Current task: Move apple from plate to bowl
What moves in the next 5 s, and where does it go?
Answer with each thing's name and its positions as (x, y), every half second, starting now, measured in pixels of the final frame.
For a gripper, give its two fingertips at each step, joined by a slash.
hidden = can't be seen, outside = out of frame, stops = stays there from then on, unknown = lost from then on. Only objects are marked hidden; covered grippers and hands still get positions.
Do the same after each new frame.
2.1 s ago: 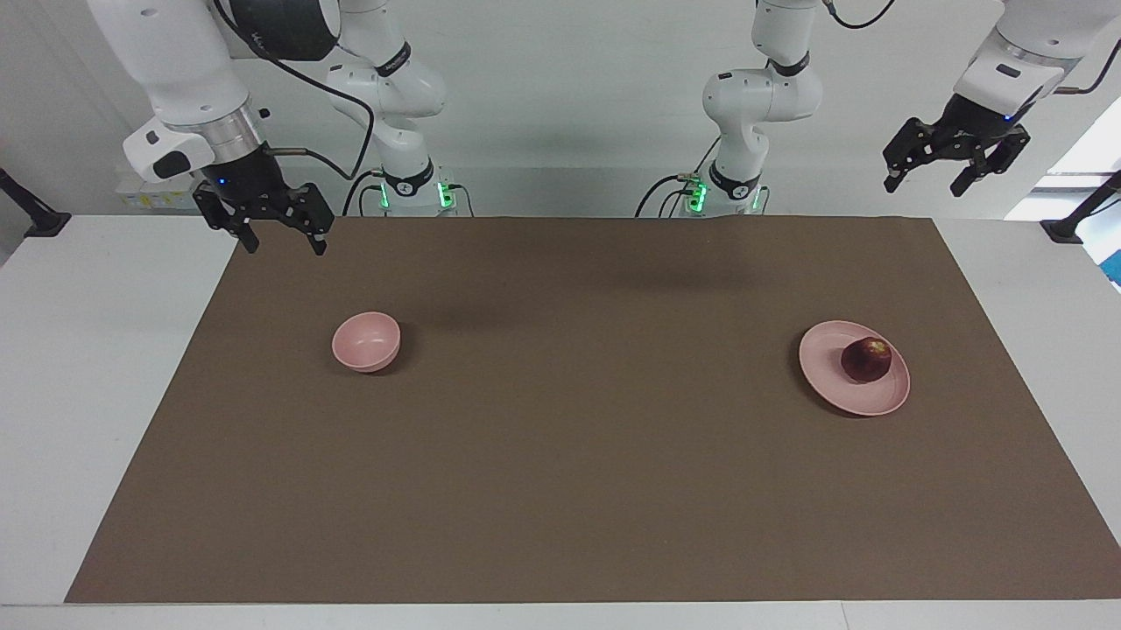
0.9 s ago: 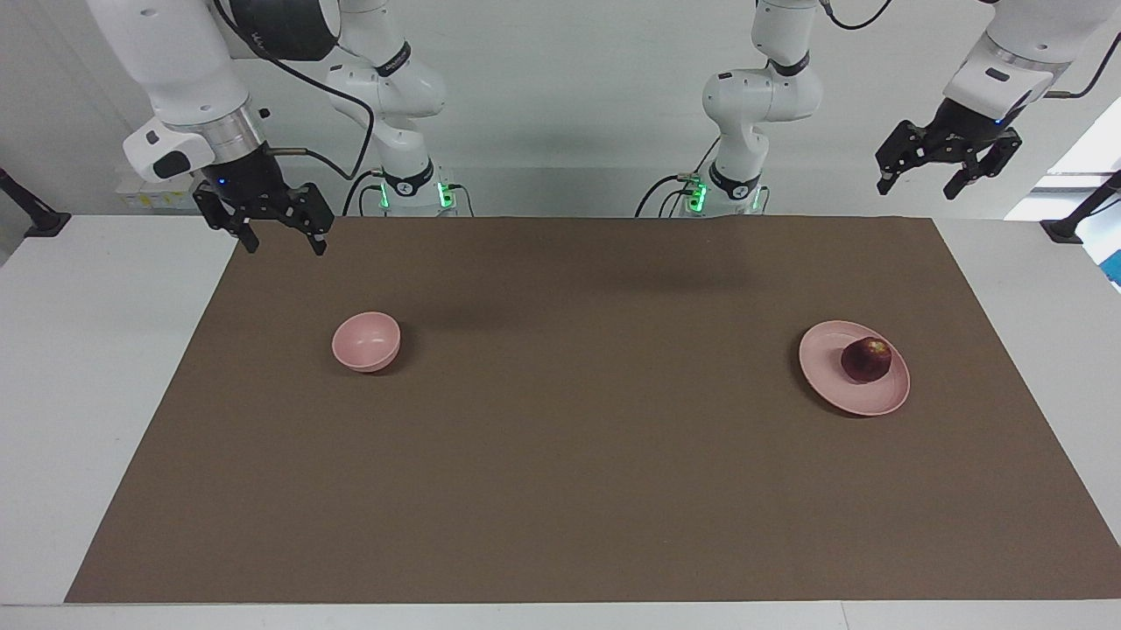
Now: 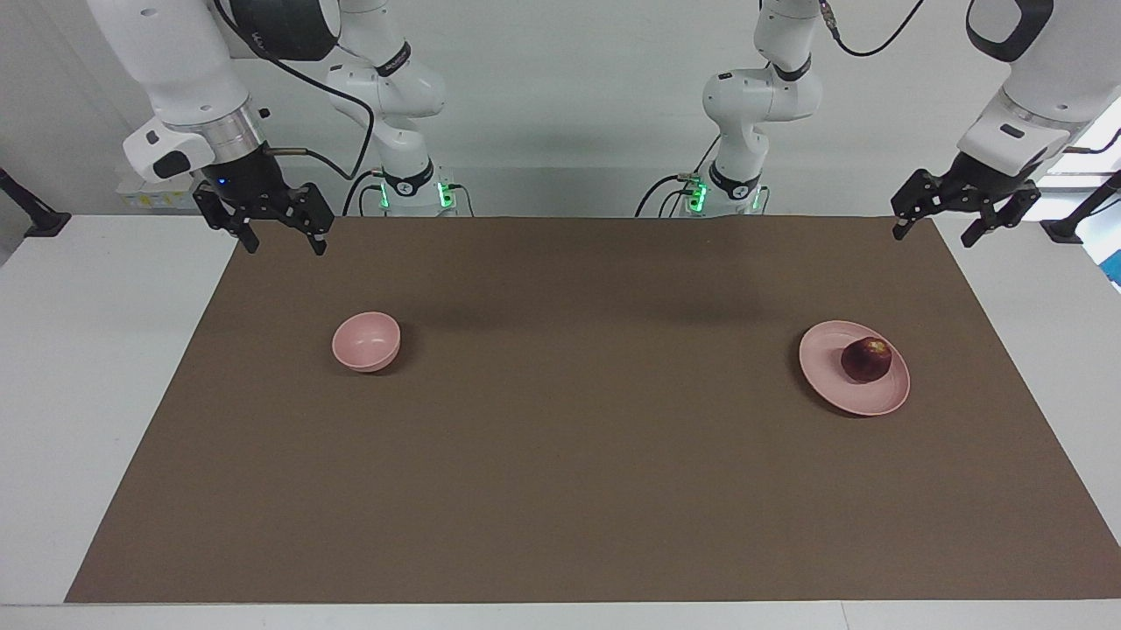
dark red apple: (865, 360) (865, 360) (865, 360) (865, 360) (867, 361) (867, 360) (832, 344) (728, 316) (664, 295) (632, 289) (627, 285)
robot's left gripper: (902, 239)/(966, 245) (908, 291)/(970, 298) (880, 324)/(935, 332) (851, 345)/(902, 352) (850, 358)/(896, 363) (858, 364)/(894, 368) (821, 339)/(855, 345) (719, 311)/(745, 322) (661, 285)/(681, 300) (626, 279)/(648, 296) (612, 275)/(634, 291)
robot's right gripper: (256, 248)/(319, 250) (256, 248)/(319, 250) (256, 248)/(319, 250) (256, 248)/(319, 250) (256, 248)/(319, 250) (256, 248)/(319, 251) (323, 249)/(381, 247) (428, 247)/(475, 248) (520, 259)/(550, 282) (575, 256)/(592, 291) (599, 263)/(612, 302)

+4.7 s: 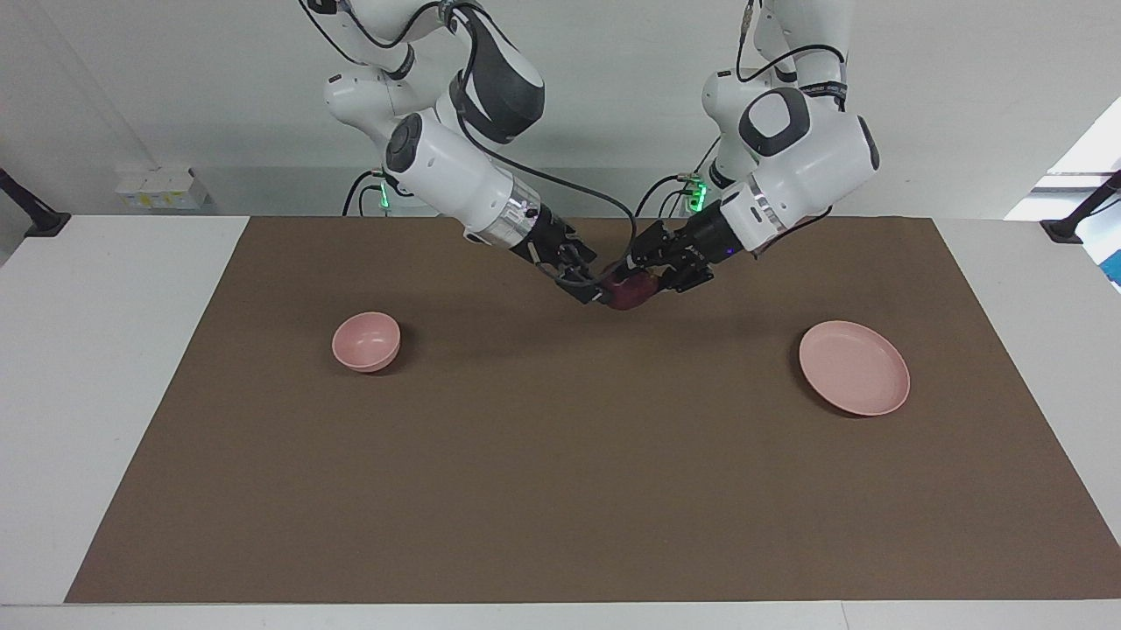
dark red apple: (627, 287) (627, 284) (624, 283) (574, 288) (516, 293) (431, 306) (386, 316) (368, 333) (364, 344) stops
robot's left gripper: (620, 277)/(642, 293) (611, 275)/(634, 291) (610, 275)/(633, 290) (614, 267)/(647, 290) (679, 294)/(725, 310) (735, 297)/(793, 306) (798, 260)/(862, 264) (847, 224)/(913, 226) (853, 216)/(919, 220) stops
robot's right gripper: (592, 260)/(607, 297) (605, 270)/(616, 300) (604, 271)/(615, 299) (558, 276)/(571, 302) (494, 284)/(520, 302) (406, 304)/(437, 315) (349, 320)/(381, 328) (344, 336)/(374, 343) (313, 332)/(361, 341) (300, 309)/(358, 314) (275, 240)/(338, 241)

